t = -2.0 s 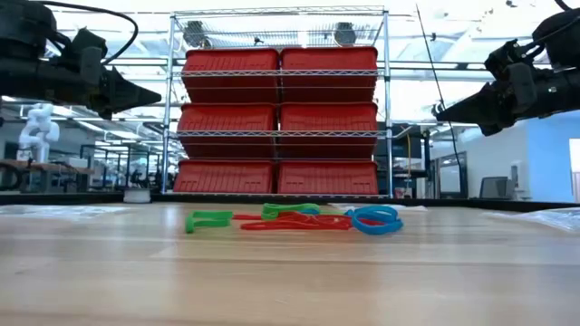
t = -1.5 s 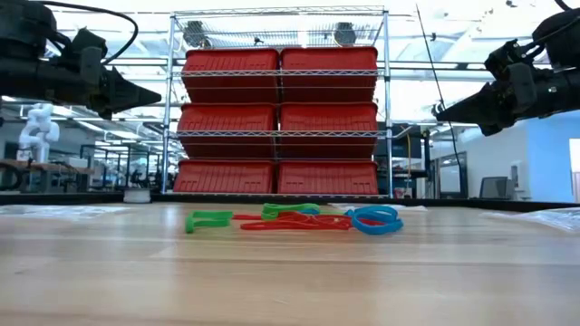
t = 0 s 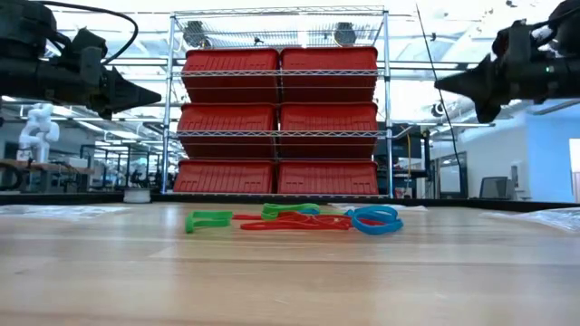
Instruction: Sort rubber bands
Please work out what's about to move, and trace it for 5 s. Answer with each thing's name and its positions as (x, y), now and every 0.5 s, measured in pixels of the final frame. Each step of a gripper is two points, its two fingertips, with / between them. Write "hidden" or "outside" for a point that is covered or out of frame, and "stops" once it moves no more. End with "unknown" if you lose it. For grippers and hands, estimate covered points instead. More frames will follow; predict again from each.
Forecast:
clear zip plastic bag: (377, 207) (377, 207) (377, 207) (377, 207) (377, 207) (383, 207) (341, 177) (310, 150) stops
robot's left gripper: (160, 103)/(160, 103) (160, 103)/(160, 103) (160, 103)/(160, 103) (160, 100)/(160, 100) (161, 92)/(161, 92) (160, 83)/(160, 82) (160, 73)/(158, 71) (197, 76)/(192, 71) (261, 95)/(259, 92) (280, 110)/(279, 108) (280, 110)/(280, 110)
robot's right gripper: (433, 85)/(433, 85) (424, 98)/(424, 98) (396, 135)/(396, 135) (366, 192)/(368, 187) (365, 212)/(367, 205) (362, 207)/(362, 207) (326, 144)/(326, 144) (302, 105)/(302, 105) stops

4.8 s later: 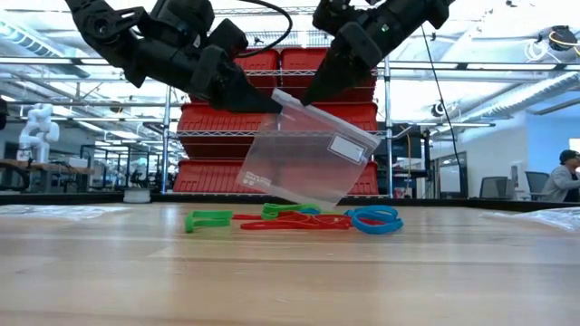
clear zip plastic bag: (309, 149) (311, 149) (297, 152) (301, 150) (305, 149) (305, 149) (307, 147) stops
robot's left gripper: (280, 110)/(280, 110) (280, 110)/(280, 110) (280, 109)/(280, 109) (279, 114)/(279, 114) (283, 105)/(283, 105) (282, 107)/(282, 107) (282, 104)/(282, 104) (284, 100)/(284, 98) (283, 104)/(284, 98) (285, 100)/(285, 99) (285, 98)/(285, 98)
robot's right gripper: (302, 103)/(302, 103) (292, 90)/(293, 91) (286, 103)/(289, 105) (288, 91)/(290, 91) (296, 99)/(299, 98) (298, 97)/(301, 96) (300, 107)/(302, 106) (308, 104)/(308, 104) (309, 106)/(309, 106) (307, 104)/(307, 104) (303, 83)/(304, 84)

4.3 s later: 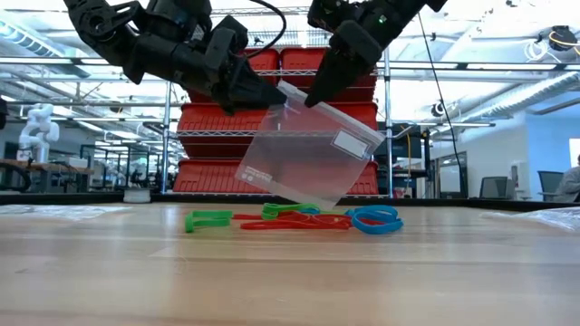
robot's right gripper: (306, 104)/(306, 104) (307, 103)/(308, 103) (292, 79)/(294, 81) (291, 94)/(292, 95) (309, 109)/(310, 109) (356, 137)/(355, 137) (375, 144)/(375, 144) (352, 104)/(351, 105) (321, 105)/(321, 105) (321, 104)/(321, 104) (325, 101)/(325, 101)

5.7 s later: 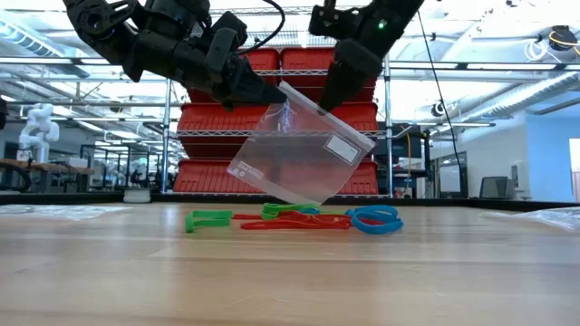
clear zip plastic bag: (301, 146) (304, 146) (292, 147) (289, 146) (284, 146) (277, 146) (266, 145) (262, 142) (286, 145) (293, 139) (277, 131)
robot's left gripper: (284, 99)/(284, 99) (283, 97)/(283, 97) (282, 99)/(282, 99) (284, 95)/(284, 95) (284, 95)/(284, 95) (284, 95)/(284, 95) (284, 95)/(284, 95) (285, 93)/(285, 93) (283, 98)/(283, 98) (276, 110)/(276, 110) (254, 80)/(254, 80)
robot's right gripper: (319, 113)/(319, 113) (306, 115)/(306, 115) (304, 125)/(304, 125) (298, 122)/(303, 123) (291, 130)/(291, 130) (280, 128)/(282, 128) (285, 135)/(287, 136) (272, 141)/(272, 141) (287, 116)/(290, 122) (318, 75)/(320, 83) (340, 177)/(341, 175)

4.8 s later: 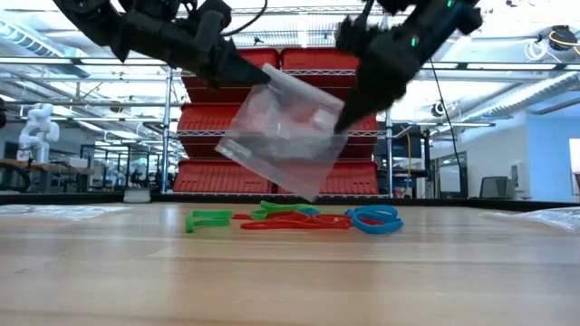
clear zip plastic bag: (283, 130) (267, 132) (260, 133) (260, 135) (259, 139) (264, 132) (267, 138) stops
thin green rubber band: (330, 216) (331, 216) (332, 210) (327, 170) (310, 91) (307, 83) (299, 100) (295, 112) (294, 117) stops
robot's left gripper: (267, 81)/(267, 81) (247, 81)/(247, 81) (246, 83)/(246, 83) (245, 86)/(245, 86) (244, 88)/(244, 88) (247, 81)/(247, 81) (249, 85)/(249, 85) (256, 95)/(256, 95) stops
robot's right gripper: (335, 131)/(335, 134) (340, 219)/(342, 215) (333, 218)/(333, 218) (323, 146)/(324, 146) (310, 72)/(310, 72) (308, 74)/(308, 74) (291, 86)/(291, 86) (291, 98)/(291, 98) (288, 106)/(288, 106) (283, 111)/(283, 111) (278, 97)/(283, 94)

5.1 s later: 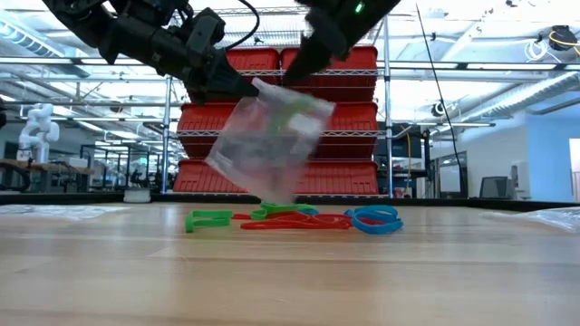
clear zip plastic bag: (269, 139) (272, 141) (272, 141) (275, 137) (284, 129) (271, 144) (265, 146) (262, 149) stops
thin green rubber band: (291, 117) (294, 133) (296, 132) (296, 131) (296, 133) (276, 164) (264, 174) (262, 179) stops
robot's left gripper: (256, 94)/(256, 94) (256, 94)/(256, 94) (257, 91)/(257, 91) (257, 91)/(257, 91) (266, 91)/(266, 91) (257, 91)/(257, 91) (252, 100)/(252, 100) (250, 104)/(250, 104) stops
robot's right gripper: (282, 82)/(287, 81) (342, 88)/(344, 90) (334, 128)/(338, 128) (324, 128)/(325, 128) (316, 91)/(316, 91) (340, 114)/(342, 114) (306, 134)/(308, 136) (268, 191)/(272, 186) (264, 198)/(269, 193) (264, 202)/(267, 199) (262, 191)/(262, 190)

